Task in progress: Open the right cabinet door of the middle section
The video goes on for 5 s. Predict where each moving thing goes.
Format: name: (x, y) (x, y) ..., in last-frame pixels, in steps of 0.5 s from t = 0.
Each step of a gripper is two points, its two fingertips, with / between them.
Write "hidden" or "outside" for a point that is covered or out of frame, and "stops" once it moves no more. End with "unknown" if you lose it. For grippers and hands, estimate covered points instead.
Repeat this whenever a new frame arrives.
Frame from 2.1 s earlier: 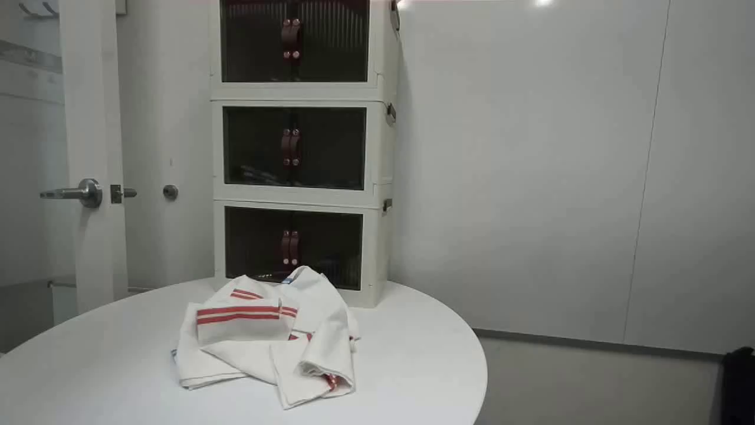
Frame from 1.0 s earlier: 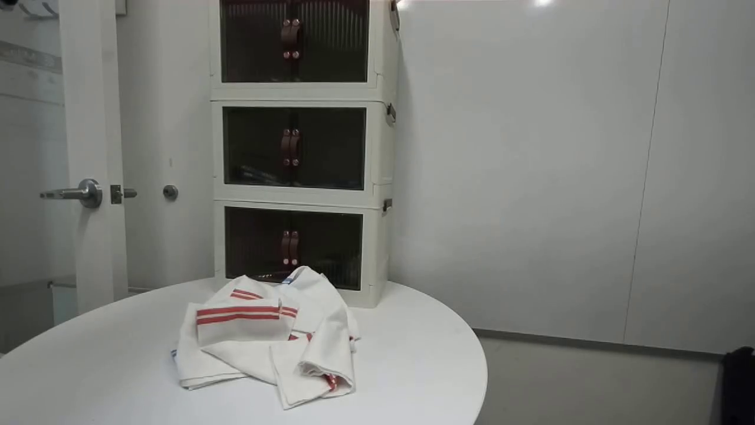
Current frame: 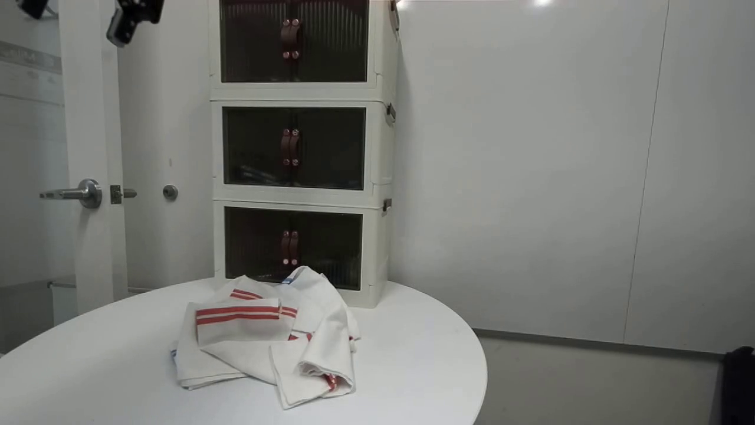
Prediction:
gripper: (113, 43)/(33, 18) (165, 80)/(83, 46) (176, 92)/(104, 53) (204, 83)/(140, 46) (207, 75)/(143, 39) (207, 77)/(142, 41) (213, 89)/(152, 60) (226, 98)/(172, 70) (248, 110)/(200, 83) (262, 119)/(219, 95) (271, 131)/(231, 111)

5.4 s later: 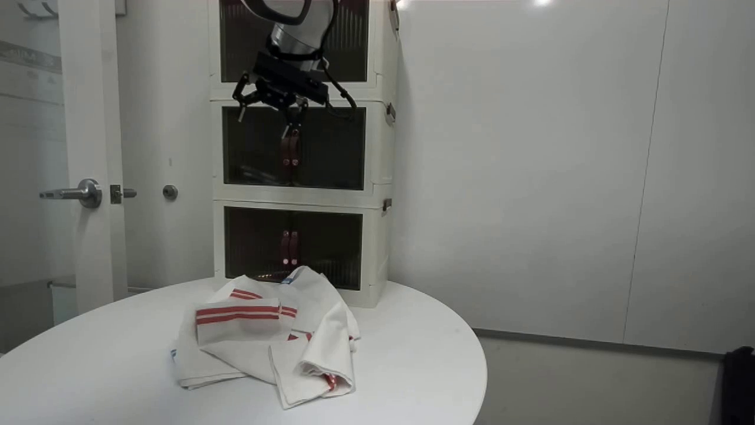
gripper: (281, 138)/(242, 124) (294, 140)/(257, 126) (294, 137)/(259, 124) (297, 141)/(263, 128) (304, 148)/(271, 136) (293, 154)/(264, 141) (291, 152)/(281, 148) (286, 151)/(286, 151) (282, 150)/(281, 149) (283, 149)/(263, 141) (290, 142)/(252, 129)

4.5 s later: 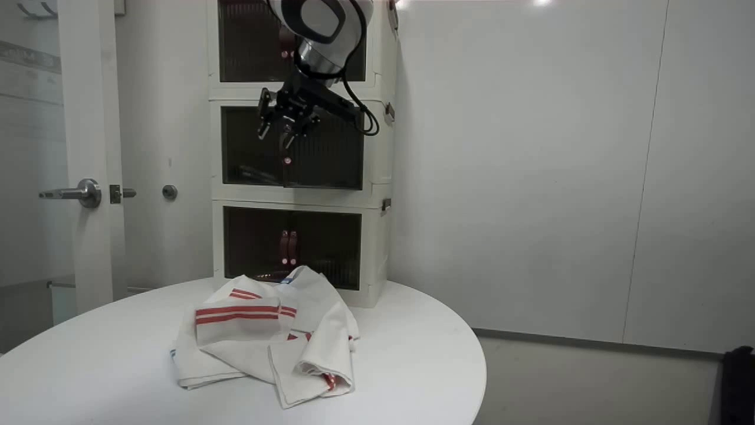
gripper: (283, 148)/(261, 141) (290, 141)/(253, 129) (307, 126)/(267, 118) (312, 105)/(270, 105) (287, 97)/(244, 94) (278, 97)/(241, 96) (283, 100)/(258, 103) (299, 99)/(281, 106) (302, 106)/(288, 114) (321, 100)/(307, 110) (337, 85)/(316, 98)

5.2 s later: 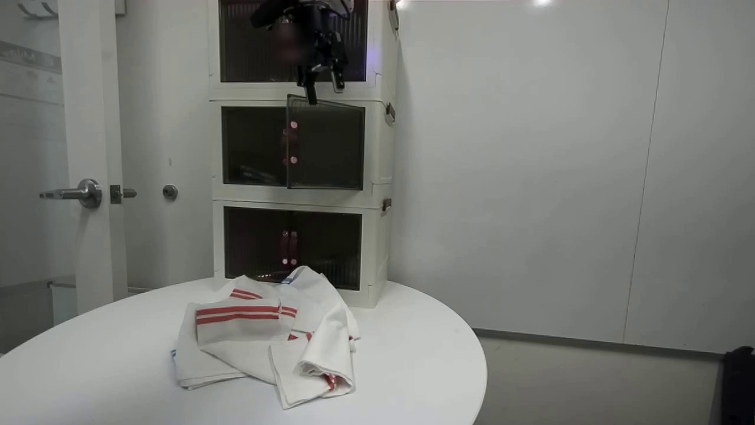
dark translucent cabinet door with brown handle: (326, 144) (326, 144) (326, 144) (326, 144) (326, 144) (326, 144) (326, 144) (326, 144) (328, 144) (337, 142) (348, 142)
gripper: (340, 93)/(316, 105) (345, 79)/(309, 89) (301, 36)/(257, 39) (265, 70)/(226, 73) (268, 103)/(238, 108) (275, 99)/(249, 105) (287, 98)/(262, 106) (314, 103)/(290, 112) (336, 110)/(313, 121) (359, 93)/(333, 106) (379, 94)/(344, 107)

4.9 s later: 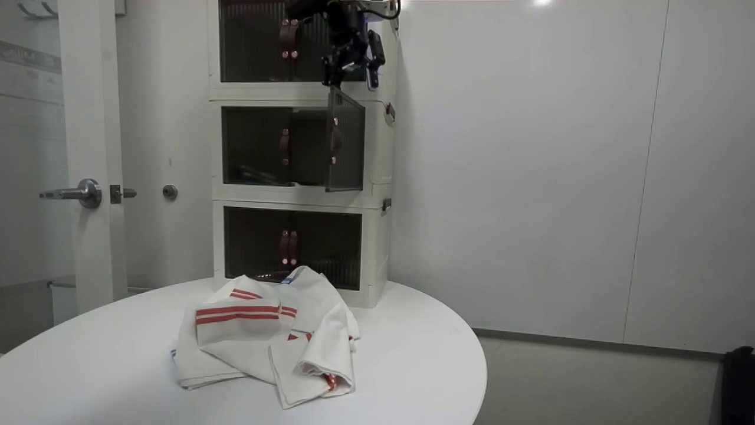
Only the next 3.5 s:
dark translucent cabinet door with brown handle: (346, 142) (357, 142) (366, 142) (357, 142) stops
gripper: (374, 91)/(342, 105) (398, 108)/(357, 118) (421, 92)/(377, 97) (420, 58)/(375, 52) (407, 24)/(360, 12) (368, 33)/(323, 24) (322, 50)/(274, 45) (275, 70)/(229, 73)

